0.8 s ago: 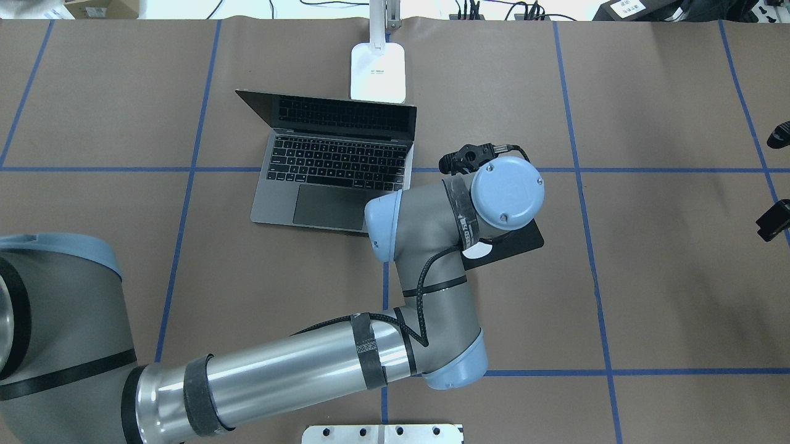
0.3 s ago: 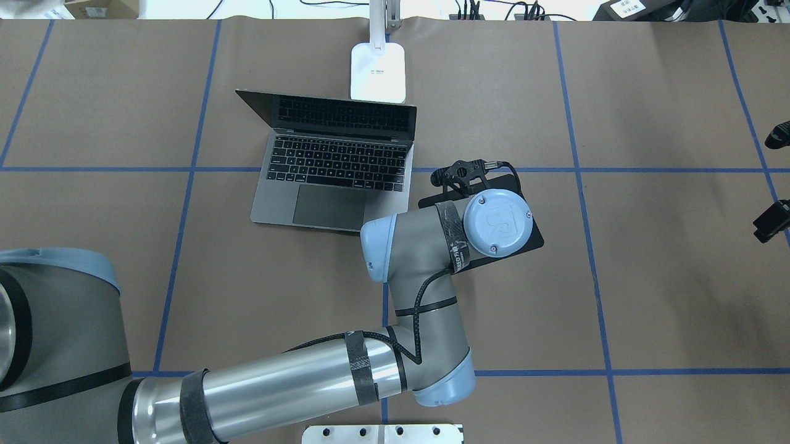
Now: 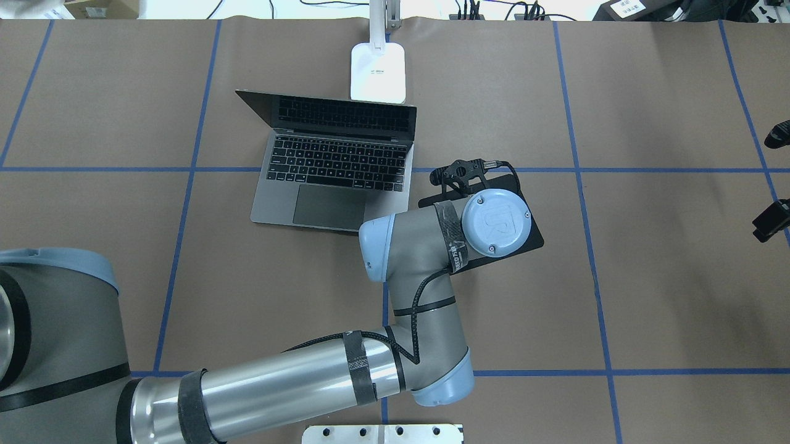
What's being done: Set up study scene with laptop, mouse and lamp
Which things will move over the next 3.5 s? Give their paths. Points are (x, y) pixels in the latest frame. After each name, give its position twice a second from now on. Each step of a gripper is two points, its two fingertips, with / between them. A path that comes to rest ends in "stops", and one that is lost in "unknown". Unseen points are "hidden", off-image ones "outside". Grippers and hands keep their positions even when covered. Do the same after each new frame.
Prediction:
robot's left gripper: (442, 232)/(478, 224) (419, 223)/(469, 215) (317, 218)/(376, 214) (183, 187)/(245, 190) (37, 138)/(102, 147) outside outside outside
robot's right gripper: (761, 236)/outside (762, 229)/outside (777, 209)/outside (785, 176)/outside outside outside outside outside

